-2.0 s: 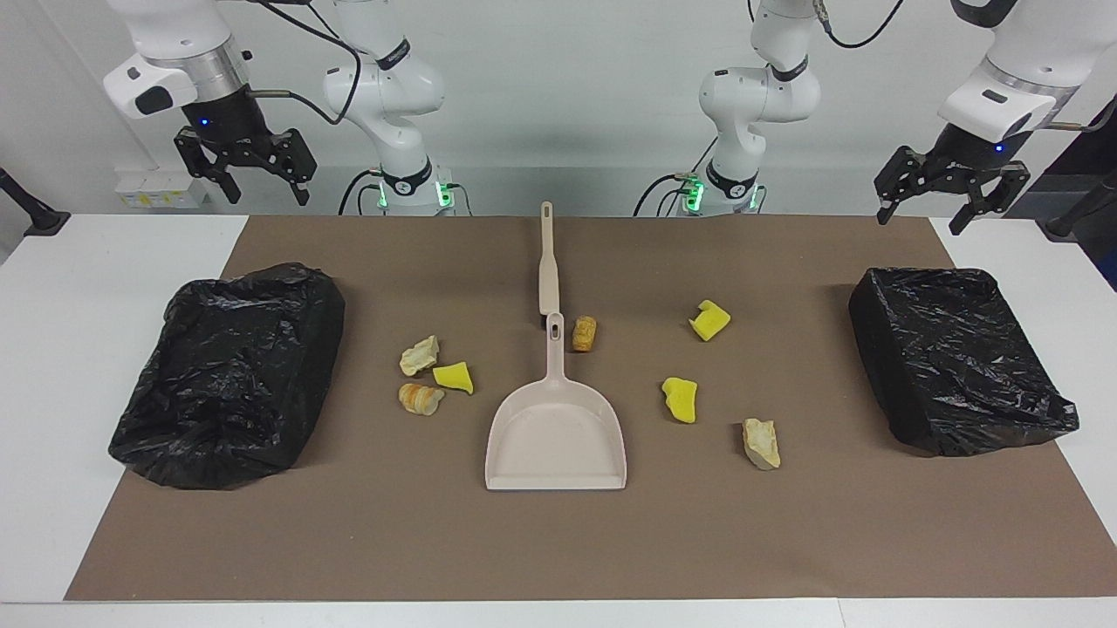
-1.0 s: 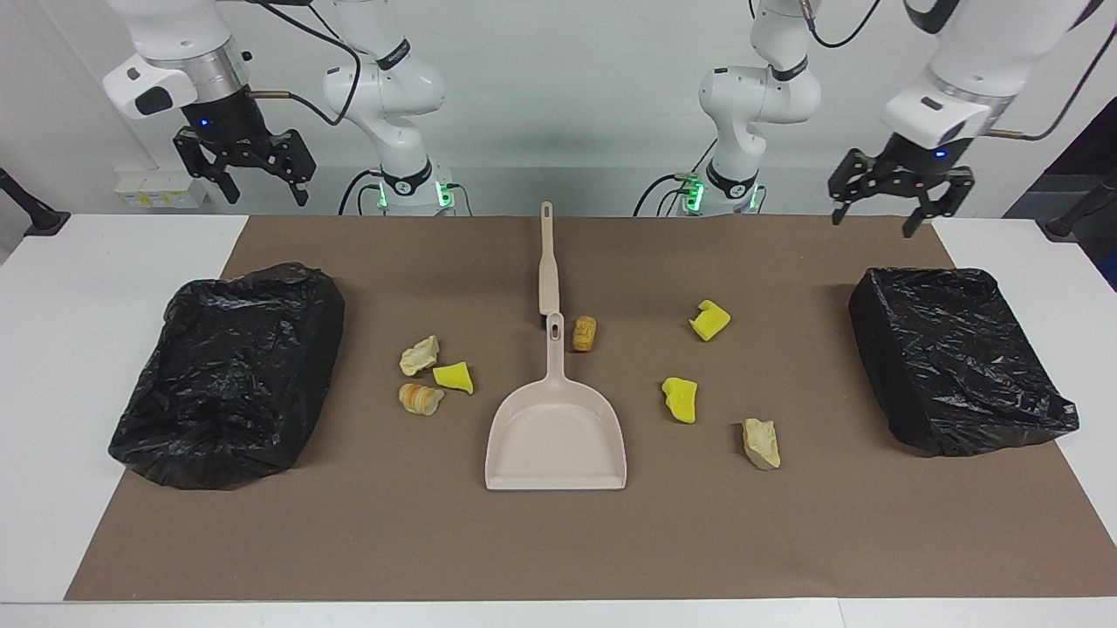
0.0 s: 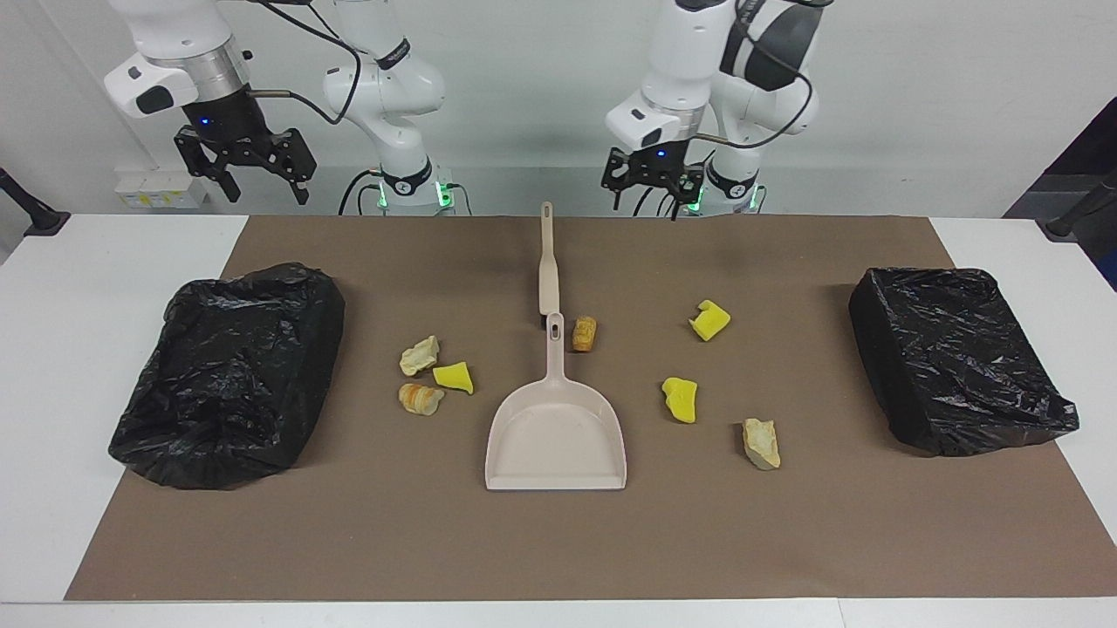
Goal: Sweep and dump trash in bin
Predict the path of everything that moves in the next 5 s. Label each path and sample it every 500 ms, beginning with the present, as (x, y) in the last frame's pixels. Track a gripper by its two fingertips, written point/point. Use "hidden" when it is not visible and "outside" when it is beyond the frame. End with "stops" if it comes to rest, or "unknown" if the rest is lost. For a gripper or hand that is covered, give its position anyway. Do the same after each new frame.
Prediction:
beige hand brush: (548, 267) (548, 267) (548, 267) (548, 267) (545, 276) (572, 292) (626, 313) (680, 336) (748, 351) (793, 363) (812, 376)
small brown bread roll: (585, 333) (585, 333) (585, 333) (585, 333) (585, 333) (595, 335) (648, 349) (674, 356) stops
robot's left gripper: (621, 208)/(674, 218) (557, 201)/(604, 209) (526, 225)/(567, 231) (528, 230)/(563, 235) (545, 244)/(556, 245) (567, 257)/(579, 257) (611, 276)/(623, 275) (662, 293)/(676, 291) (726, 301)/(741, 300) (777, 312)/(792, 311) (802, 322)/(817, 323)
robot's right gripper: (237, 198)/(301, 201) (237, 198)/(301, 200) (237, 198)/(301, 201) (238, 197)/(301, 200) (238, 198)/(302, 200) (241, 198)/(305, 201) (311, 207)/(372, 212) (427, 295)/(482, 302) (508, 341)/(559, 347) (532, 345)/(580, 348) (541, 349)/(569, 351)

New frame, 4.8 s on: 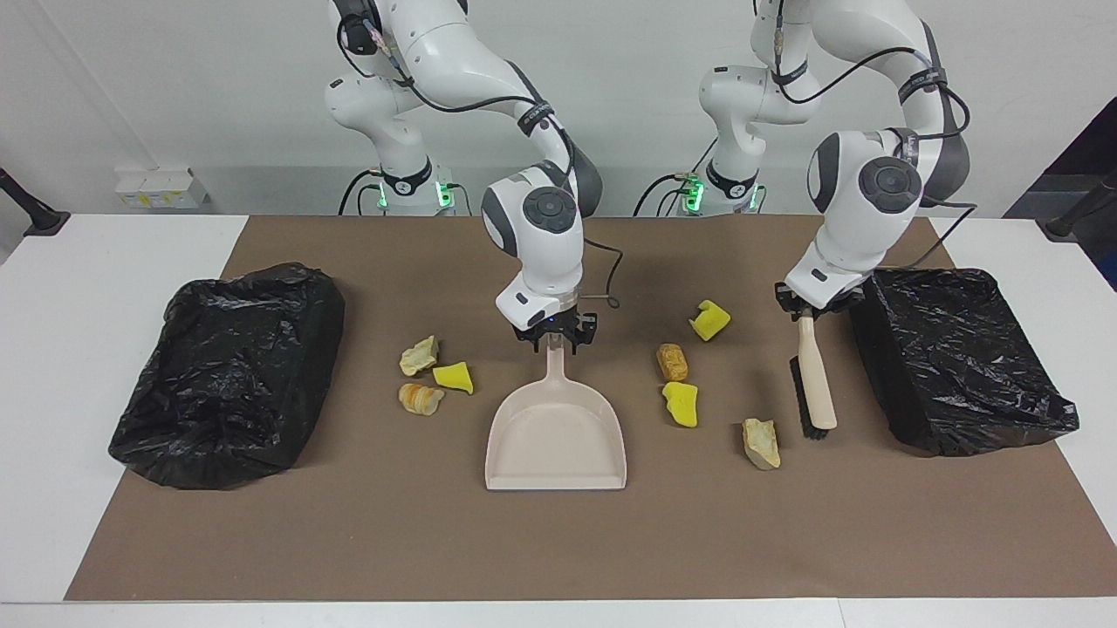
beige dustpan: (555, 422) (552, 422) (567, 408) (573, 370) (578, 353) (588, 355) (590, 356) (590, 356) (589, 352) stops
beige hand brush: (812, 372) (813, 383) (811, 392) (803, 398) (767, 392) (718, 375) (657, 344) (655, 318) (700, 305) (736, 288) (728, 298)
small brown bread roll: (672, 361) (672, 361) (672, 361) (672, 361) (672, 361) (672, 361) (633, 344) (606, 334) (598, 326) stops
yellow sponge piece: (681, 403) (681, 403) (681, 403) (681, 403) (681, 403) (655, 390) (602, 355) (578, 349) stops
pale bread chunk: (761, 443) (761, 443) (761, 443) (761, 443) (733, 434) (683, 414) (619, 385) (611, 379) (613, 371) stops
robot's left gripper: (795, 317)/(810, 318) (799, 330)/(814, 330) (796, 337)/(810, 337) (794, 349)/(809, 350) (767, 343)/(781, 345) (721, 326)/(734, 330) (667, 303)/(679, 308) (656, 277)/(669, 282) (696, 252)/(710, 253) (708, 244)/(720, 240) (699, 258)/(710, 254)
robot's right gripper: (536, 348)/(572, 351) (546, 347)/(562, 348) (526, 338)/(543, 334) (502, 323)/(512, 311) (501, 319)/(507, 306) (520, 320)/(527, 308) stops

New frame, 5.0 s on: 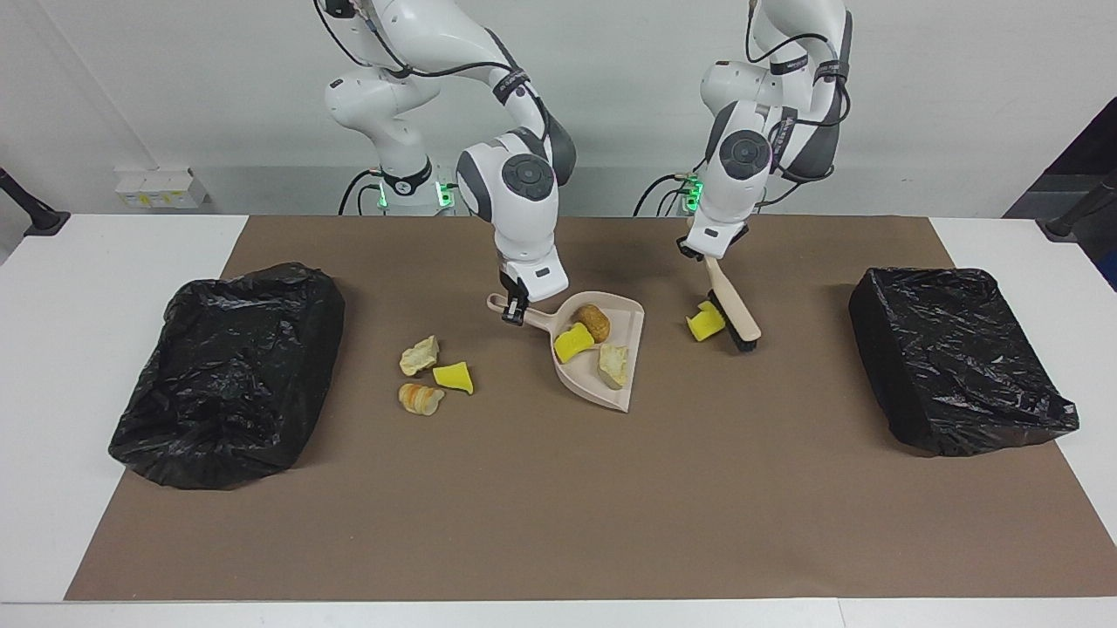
beige dustpan: (585, 347) (585, 347) (585, 347) (585, 347) (585, 347) (576, 348) (525, 343) (416, 333) (266, 325) (197, 319) (155, 311)
beige hand brush: (728, 298) (677, 312) (634, 298) (626, 284) (637, 286) (655, 293) (663, 295) (627, 277) (598, 245) stops
small brown bread roll: (593, 323) (593, 323) (589, 321) (588, 321) (588, 321) (580, 323) (531, 316) (426, 302) (281, 295) (263, 300) (261, 307)
yellow sponge piece: (705, 321) (654, 333) (613, 335) (608, 331) (613, 333) (606, 336) (560, 329) (456, 318) (308, 316) (279, 324) (270, 325)
yellow sponge piece: (572, 342) (572, 342) (571, 346) (571, 347) (571, 347) (560, 350) (508, 344) (391, 330) (235, 319) (208, 321) (207, 321)
pale bread chunk: (613, 365) (613, 365) (601, 366) (601, 365) (602, 365) (591, 368) (541, 364) (422, 354) (264, 346) (243, 348) (244, 345)
robot's left gripper: (697, 259)/(709, 255) (652, 271)/(664, 269) (616, 257)/(627, 259) (618, 237)/(630, 239) (630, 241)/(643, 243) (639, 244)/(652, 246) (658, 253)/(671, 254) (617, 238)/(629, 238) (586, 212)/(597, 211) stops
robot's right gripper: (516, 323)/(521, 310) (516, 323)/(521, 310) (516, 323)/(521, 310) (516, 323)/(521, 310) (516, 323)/(521, 310) (514, 324)/(519, 311) (449, 319)/(455, 305) (332, 295)/(343, 282) (168, 274)/(183, 262) (78, 263)/(92, 250) (49, 276)/(56, 260)

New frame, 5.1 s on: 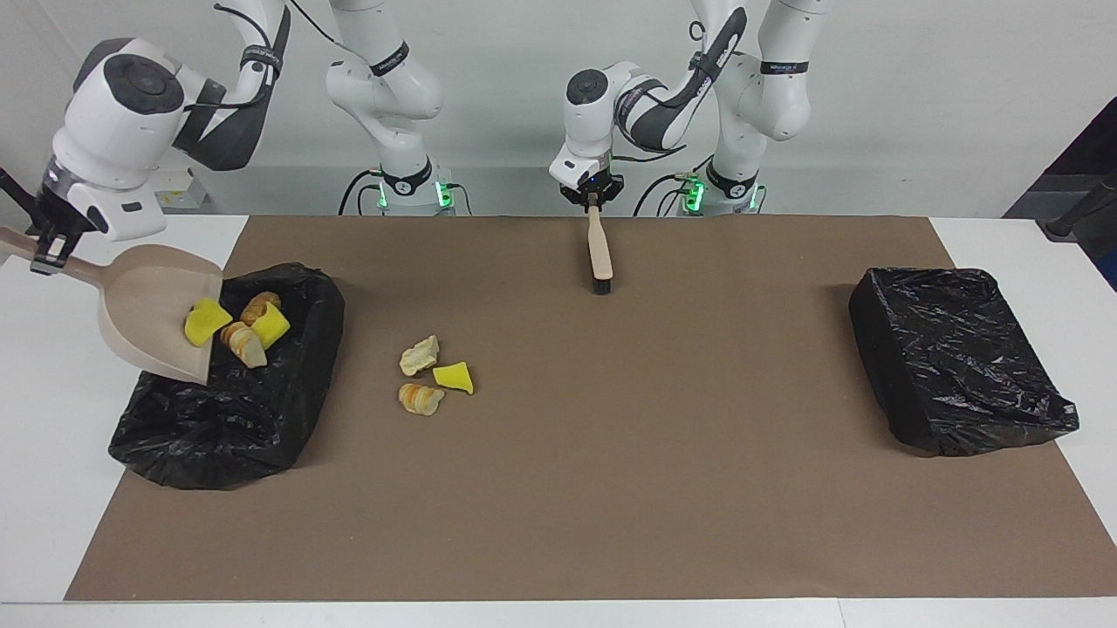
beige dustpan: (148, 309) (198, 290) (297, 312) (437, 354) (538, 401) (584, 408) (613, 412) stops
yellow sponge piece: (208, 321) hidden hidden (260, 312) stops
robot's left gripper: (585, 211)/(596, 210) (570, 220)/(610, 219) (623, 235)/(673, 243) (738, 230)/(798, 242) (839, 200)/(906, 211) (864, 204)/(931, 215) (869, 210)/(936, 220) (873, 211)/(941, 221) (871, 211)/(940, 221) (867, 211)/(935, 222) (862, 211)/(931, 222)
robot's right gripper: (39, 269)/(46, 253) (65, 218)/(75, 202) (202, 246)/(217, 234) (384, 271)/(403, 266) (523, 318)/(540, 317) (597, 334)/(613, 334) (593, 336)/(623, 336) (546, 274)/(596, 277) (561, 214)/(606, 212) (566, 210)/(606, 207) (570, 207)/(607, 204)

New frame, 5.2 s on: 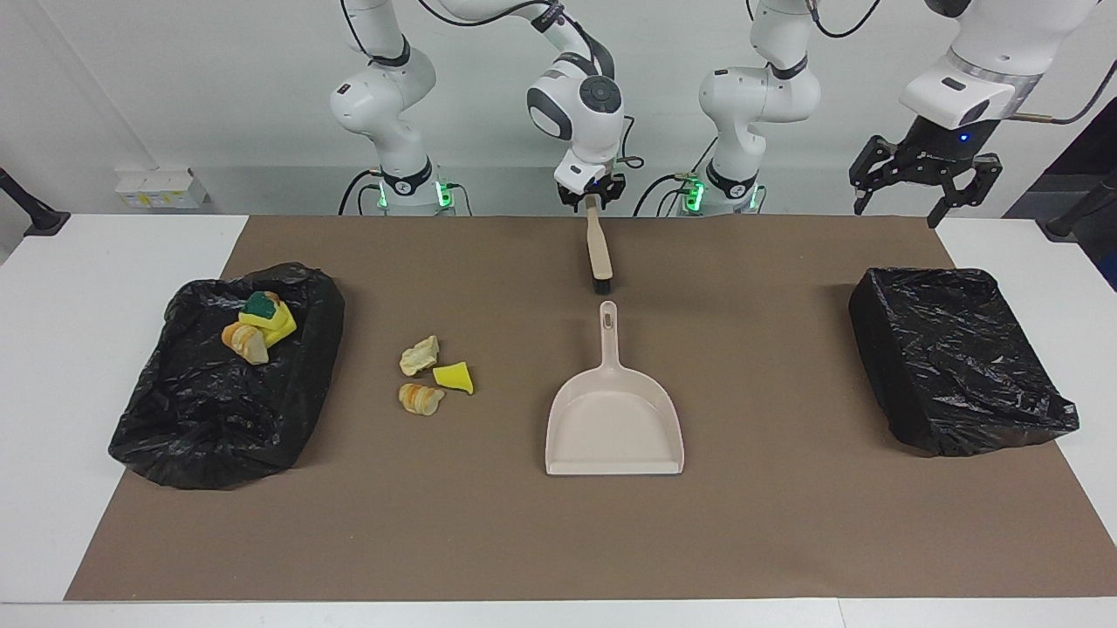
beige dustpan: (613, 412) (613, 412) (613, 412) (613, 412) (613, 414) (616, 419) (620, 424) (631, 426) (647, 413) (653, 397) (644, 375)
beige hand brush: (597, 237) (589, 239) (549, 249) (452, 291) (391, 330) (408, 344) (415, 352) (393, 341) (393, 338) (441, 344) (500, 343)
pale bread chunk: (419, 356) (419, 356) (419, 356) (419, 356) (422, 355) (434, 351) (445, 349) (455, 349) (456, 349) (465, 350) (524, 346)
yellow sponge wedge: (454, 377) (454, 377) (454, 377) (454, 377) (456, 377) (464, 376) (473, 375) (487, 373) (489, 373) (496, 373) (555, 373)
striped croissant piece: (421, 398) (421, 398) (421, 398) (421, 398) (426, 398) (441, 398) (456, 398) (467, 398) (468, 398) (475, 397) (532, 394)
robot's left gripper: (862, 210)/(930, 222) (828, 223)/(896, 235) (702, 284)/(761, 297) (624, 328)/(676, 338) (591, 341)/(639, 351) (594, 355)/(622, 359) (620, 367)/(636, 369) (648, 363)/(664, 369) (685, 359)/(698, 369) (702, 358)/(710, 370) (695, 345)/(701, 358)
robot's right gripper: (575, 208)/(603, 205) (581, 210)/(592, 209) (544, 205)/(556, 205) (445, 248)/(457, 250) (364, 288)/(378, 289) (366, 304)/(379, 304) (419, 309)/(432, 308) (394, 288)/(407, 288) (386, 286)/(399, 286) (433, 296)/(446, 296) (495, 296)/(508, 295)

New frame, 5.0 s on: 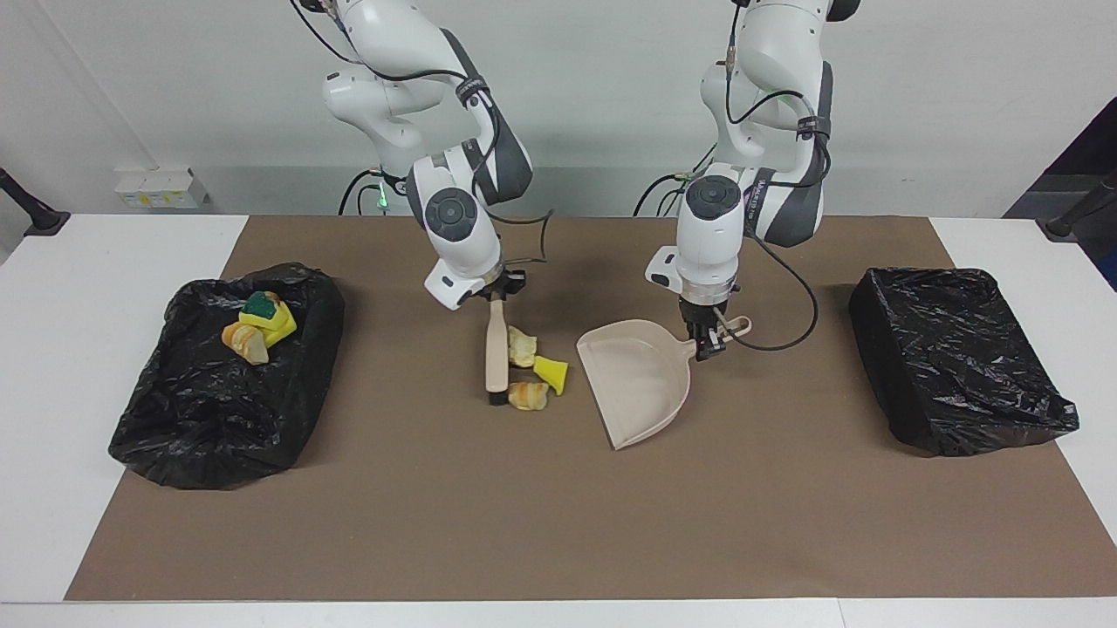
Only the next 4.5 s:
beige dustpan: (644, 377) (647, 364) (649, 358) (648, 358) (650, 358) (674, 362) (738, 358) (849, 334) (959, 307) (1007, 297)
beige hand brush: (496, 344) (509, 341) (507, 345) (557, 341) (594, 321) (546, 280) (548, 259) stops
pale bread chunk: (520, 347) (540, 343) (545, 343) (579, 337) (626, 329) (637, 335) (695, 332) (796, 312) (899, 292) (946, 284)
yellow sponge wedge: (552, 373) (574, 373) (579, 373) (602, 371) (664, 370) (687, 373) (757, 368) (873, 340) (983, 307) (1031, 296)
striped croissant piece: (527, 394) (555, 394) (563, 394) (591, 393) (639, 387) (661, 392) (732, 391) (855, 365) (979, 337) (1024, 328)
robot's left gripper: (695, 346)/(701, 358) (701, 345)/(704, 358) (699, 344)/(702, 357) (699, 341)/(703, 354) (699, 338)/(704, 351) (722, 343)/(727, 356) (793, 332)/(801, 345) (908, 293)/(922, 304) (1008, 250)/(1027, 259) (1061, 240)/(1080, 249)
robot's right gripper: (489, 297)/(501, 296) (509, 291)/(521, 290) (471, 304)/(483, 304) (556, 296)/(568, 294) (587, 282)/(599, 279) (531, 231)/(544, 230) (537, 217)/(549, 216) (539, 228)/(550, 227) (544, 228)/(555, 228) (541, 230)/(581, 227)

